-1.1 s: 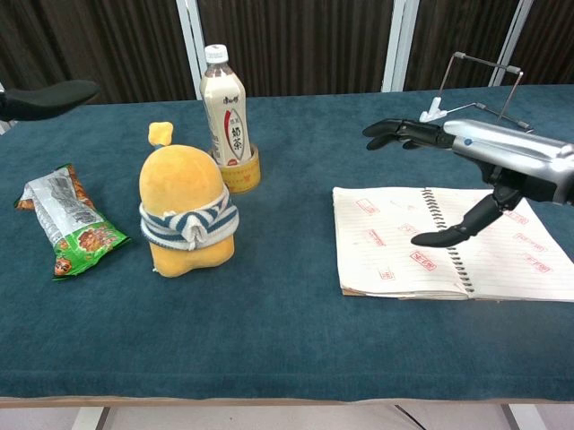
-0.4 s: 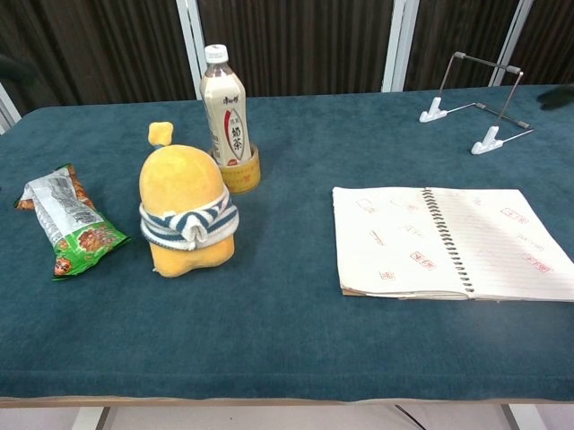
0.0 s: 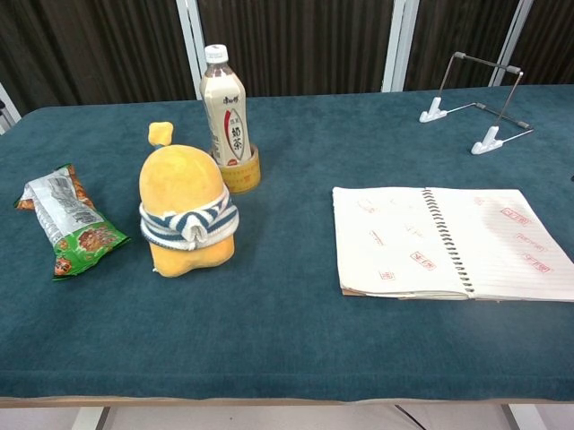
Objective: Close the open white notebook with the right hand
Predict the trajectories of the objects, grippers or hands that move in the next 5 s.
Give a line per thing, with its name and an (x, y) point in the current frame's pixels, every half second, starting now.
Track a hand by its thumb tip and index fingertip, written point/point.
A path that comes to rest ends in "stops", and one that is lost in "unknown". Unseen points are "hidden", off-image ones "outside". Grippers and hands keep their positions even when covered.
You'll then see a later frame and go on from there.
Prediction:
white spiral notebook: (450, 244) (450, 244) (450, 244) (450, 244) (440, 239) (410, 229) (408, 226) (463, 228) (473, 231) (454, 234) (449, 242)
right robot hand: outside (572, 282)/(526, 226) (572, 288)/(532, 229) (572, 287)/(523, 236) (572, 279)/(514, 240) (533, 253)/(494, 226) (506, 227)/(496, 229) (559, 195)/(549, 198) (519, 194)/(506, 198) (457, 225)/(443, 223) (501, 197)/(459, 162)

